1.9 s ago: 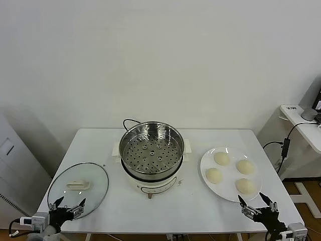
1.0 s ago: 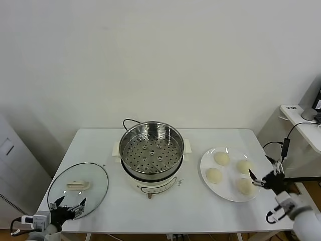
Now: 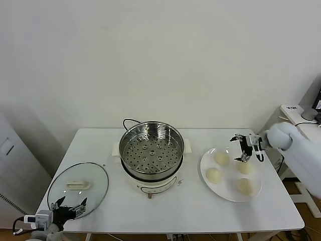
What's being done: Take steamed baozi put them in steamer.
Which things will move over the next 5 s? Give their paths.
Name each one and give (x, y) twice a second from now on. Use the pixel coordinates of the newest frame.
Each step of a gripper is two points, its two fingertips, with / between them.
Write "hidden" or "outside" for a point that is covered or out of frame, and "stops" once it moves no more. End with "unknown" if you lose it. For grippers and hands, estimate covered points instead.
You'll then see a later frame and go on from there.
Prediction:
white baozi: (222, 158) (222, 158) (222, 158) (223, 155) (211, 134) (180, 118) (156, 123) (153, 133) (152, 139) stops
robot's right gripper: (230, 145)/(234, 162) (223, 150)/(229, 166) (221, 153)/(226, 165) (222, 148)/(226, 157) (201, 118)/(207, 128) (161, 113)/(171, 119) (149, 126)/(160, 129) (148, 136)/(159, 138) (147, 138)/(162, 141) (156, 125)/(173, 130) (192, 127)/(209, 139)

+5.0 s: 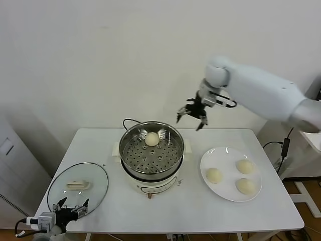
white baozi: (214, 175) (214, 175) (214, 175) (214, 175) (213, 175) (215, 167) (191, 141) (160, 136) (141, 143) (136, 149) (136, 151)
robot's right gripper: (192, 127)/(209, 139) (213, 146)/(223, 162) (215, 162)/(223, 179) (214, 168)/(220, 183) (214, 172)/(217, 180) (213, 155)/(217, 164) (187, 131)/(188, 140) (153, 133)/(153, 141) (142, 143)/(141, 151) (141, 146)/(139, 156) (151, 132)/(149, 148)

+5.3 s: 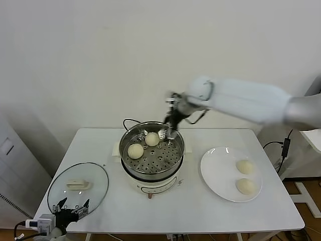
white baozi: (245, 186) (245, 186) (245, 186) (245, 186) (245, 186) (239, 172) (220, 148) (176, 133) (159, 149) (151, 163) (151, 166)
robot's right gripper: (184, 127)/(184, 144) (229, 145)/(233, 163) (243, 165)/(250, 183) (243, 174)/(252, 191) (245, 182)/(250, 193) (243, 173)/(248, 182) (210, 134)/(217, 143) (165, 133)/(174, 140) (148, 153)/(159, 156) (146, 166)/(157, 166) (144, 169)/(162, 167)

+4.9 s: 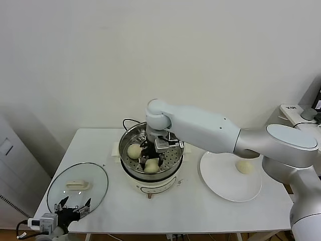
white baozi: (244, 167) (244, 167) (244, 167) (244, 167) (244, 167) (244, 167) (244, 167) (243, 162) (241, 152) (224, 134) (197, 127)
robot's right gripper: (144, 171)/(161, 169) (150, 147)/(170, 148) (194, 123)/(210, 134) (232, 130)/(244, 145) (243, 146)/(253, 161) (244, 154)/(253, 170) (243, 159)/(251, 174) (243, 163)/(247, 171) (241, 149)/(245, 156) (223, 128)/(225, 137) (196, 124)/(197, 133)

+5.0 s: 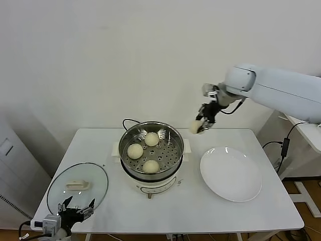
white baozi: (197, 127) (175, 134) (166, 144) (166, 150) stops
robot's left gripper: (72, 198)/(93, 200) (72, 199)/(93, 200) (71, 199)/(92, 200) (70, 200)/(91, 201) (68, 201)/(90, 202) (69, 194)/(90, 195) (67, 183)/(88, 185) (57, 178)/(76, 187) (63, 177)/(74, 189) (72, 175)/(76, 187) (75, 170)/(77, 181)
robot's right gripper: (196, 124)/(197, 133) (177, 132)/(177, 141) (170, 143)/(169, 152) (169, 144)/(169, 157) (172, 132)/(169, 148) (191, 113)/(181, 125) (218, 114)/(203, 120) (248, 143)/(231, 145) (253, 157)/(236, 156) (255, 162)/(237, 161) (256, 164)/(238, 163)

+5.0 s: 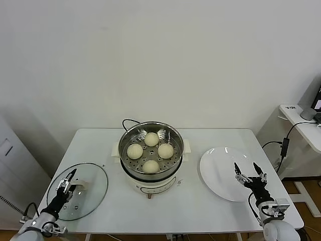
glass lid with cream handle: (78, 191) (75, 183) (71, 163) (77, 149) (96, 145) (118, 144) (137, 142) (143, 144) (148, 146) (151, 147) (151, 147)
robot's left gripper: (75, 170)/(77, 181) (76, 167)/(77, 172) (70, 150)/(70, 151) (73, 133)/(73, 134) (94, 128)/(94, 129) (118, 128)/(118, 129) (136, 125)/(136, 127) (148, 127)/(148, 128) (152, 130)/(152, 131) (151, 131)/(151, 132) (146, 129)/(148, 137)

